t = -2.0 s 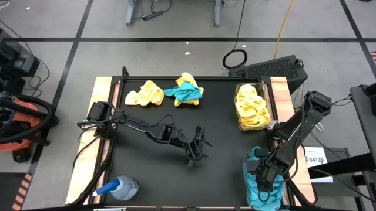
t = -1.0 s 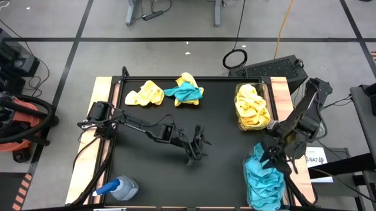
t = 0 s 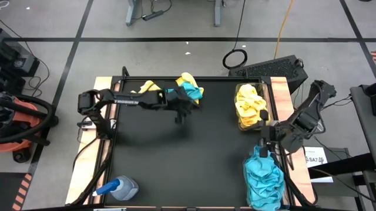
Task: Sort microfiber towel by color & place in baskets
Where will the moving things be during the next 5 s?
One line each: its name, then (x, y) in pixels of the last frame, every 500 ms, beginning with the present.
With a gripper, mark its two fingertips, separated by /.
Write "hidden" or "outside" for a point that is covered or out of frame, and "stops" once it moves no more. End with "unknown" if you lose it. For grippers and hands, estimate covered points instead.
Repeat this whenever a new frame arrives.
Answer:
teal microfiber towel: (184, 92) (185, 92) (186, 92) (187, 93) (189, 96) (195, 109) (197, 121) (193, 127) (206, 140) (231, 157) (246, 168)
robot's left gripper: (190, 102)/(190, 111) (181, 89)/(182, 98) (180, 93)/(182, 100) (180, 97)/(180, 98) (182, 96)/(182, 96) (191, 104)/(191, 104) (197, 120)/(197, 121) (197, 131)/(197, 132) (197, 136)/(196, 138) (193, 133)/(189, 144) (194, 137)/(190, 147)
robot's right gripper: (242, 137)/(242, 129) (233, 131)/(234, 124) (223, 136)/(226, 125) (219, 139)/(222, 129) (219, 140)/(221, 131) (212, 130)/(216, 119) (204, 126)/(209, 114) (193, 134)/(195, 122) (194, 132)/(194, 131) (222, 151)/(222, 151) (256, 167)/(256, 167)

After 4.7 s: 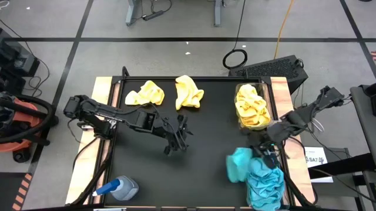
teal microfiber towel: (240, 164) (251, 171) (261, 177) stops
robot's left gripper: (193, 134)/(189, 145) (195, 139)/(191, 149) (196, 138)/(192, 148) (198, 136)/(194, 146) (198, 136)/(195, 146) (198, 136)/(195, 146) (198, 136)/(195, 146) (198, 133)/(195, 143) (191, 109)/(190, 118) (185, 95)/(186, 104) (181, 90)/(184, 98)
robot's right gripper: (239, 159)/(239, 159) (263, 172)/(263, 172) (266, 176)/(266, 176) (262, 179)/(262, 179) (261, 180)/(261, 179) (266, 185)/(265, 176) (272, 181)/(270, 175) (268, 171)/(265, 165) (251, 152)/(249, 145) (239, 144)/(239, 136) (226, 142)/(228, 135)

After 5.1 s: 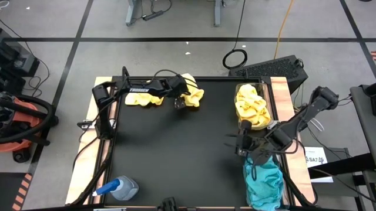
yellow microfiber towel: (189, 91) (190, 93) (192, 107) (193, 124) (187, 130) (191, 124) (207, 118) (232, 109) (251, 97) (256, 96) (251, 104)
robot's left gripper: (181, 90)/(184, 98) (183, 96)/(183, 96) (189, 95)/(189, 96) (190, 112)/(190, 112) (190, 126)/(190, 126) (187, 136)/(187, 136) (195, 130)/(195, 130) (205, 126)/(203, 135) (201, 132)/(199, 142) stops
robot's right gripper: (224, 143)/(226, 135) (220, 141)/(222, 134) (212, 132)/(215, 123) (201, 122)/(207, 111) (192, 125)/(195, 116) (195, 116)/(195, 116) (213, 110)/(213, 110) (237, 97)/(237, 97) (263, 80)/(263, 80) (269, 79)/(269, 79) (258, 99)/(258, 99)

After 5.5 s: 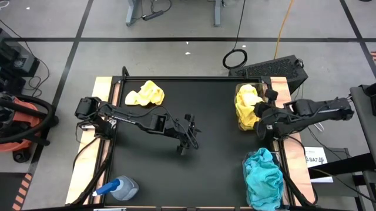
robot's left gripper: (201, 132)/(198, 143) (201, 132)/(198, 143) (202, 132)/(199, 142) (201, 134)/(199, 145) (199, 132)/(197, 143) (199, 132)/(197, 142) (198, 132)/(196, 143) (196, 132)/(195, 143) (182, 117)/(182, 127) (162, 99)/(164, 108) (153, 93)/(157, 100)
robot's right gripper: (250, 106)/(250, 106) (249, 108)/(249, 108) (247, 110)/(247, 110) (247, 109)/(247, 109) (249, 112)/(249, 112) (248, 117)/(248, 116) (251, 114)/(253, 109) (247, 107)/(252, 99) (227, 111)/(228, 102) (218, 127)/(218, 118) (215, 140)/(214, 131)

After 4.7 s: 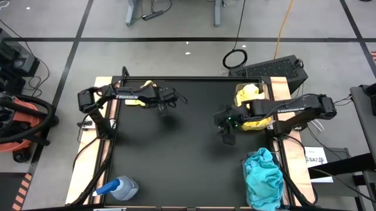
yellow microfiber towel: (146, 94) (148, 97) (150, 100) (168, 108) (185, 125) (185, 136) (186, 140) (188, 140) (196, 135) (217, 124) (236, 118)
robot's left gripper: (158, 95)/(161, 104) (154, 95)/(159, 102) (159, 104)/(159, 105) (175, 113)/(175, 113) (185, 128)/(185, 128) (189, 133)/(189, 134) (190, 140)/(190, 140) (189, 147)/(189, 147) (189, 146)/(188, 146) (208, 126)/(208, 133) (211, 133)/(208, 148)
robot's right gripper: (216, 133)/(216, 124) (214, 142)/(213, 133) (208, 141)/(208, 131) (203, 130)/(205, 121) (196, 132)/(198, 123) (190, 139)/(191, 128) (183, 145)/(183, 134) (184, 138)/(184, 135) (196, 131)/(196, 131) (217, 122)/(217, 122) (246, 105)/(246, 105)

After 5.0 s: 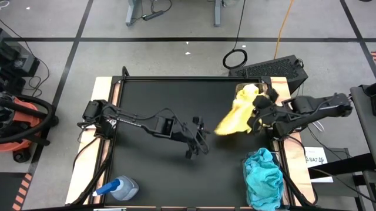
yellow microfiber towel: (236, 118) (244, 111) (252, 104) (253, 105) (252, 108) stops
robot's left gripper: (211, 133)/(208, 148) (207, 143)/(202, 158) stops
robot's right gripper: (246, 105)/(246, 105) (264, 93)/(264, 93) (272, 86)/(272, 86) (263, 102)/(263, 102) (256, 105)/(256, 105) (250, 105)/(250, 105) (246, 109)/(246, 109) (245, 110)/(245, 110) (243, 111)/(247, 109) (250, 106)/(258, 102) (261, 115)/(268, 111)

